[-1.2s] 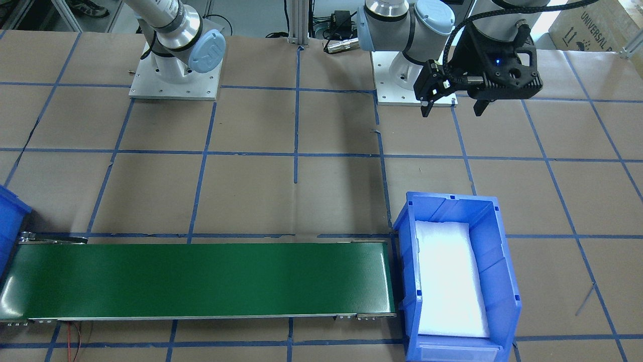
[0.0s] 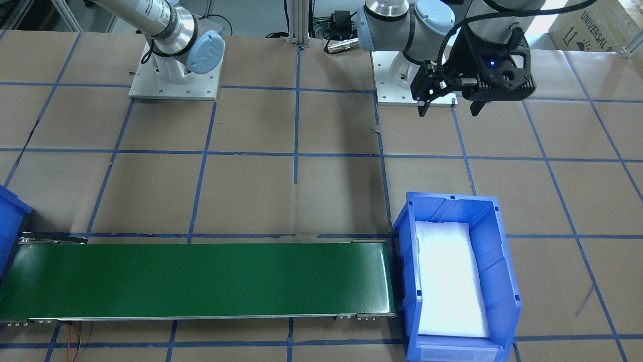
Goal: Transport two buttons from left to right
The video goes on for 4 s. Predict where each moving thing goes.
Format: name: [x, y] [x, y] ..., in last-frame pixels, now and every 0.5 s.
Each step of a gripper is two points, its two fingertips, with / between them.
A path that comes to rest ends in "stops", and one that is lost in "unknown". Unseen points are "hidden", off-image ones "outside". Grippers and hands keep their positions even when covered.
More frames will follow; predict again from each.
robot's right gripper: outside outside outside outside outside outside [73, 187]/[15, 191] [134, 173]/[79, 169] [164, 168]/[111, 163]

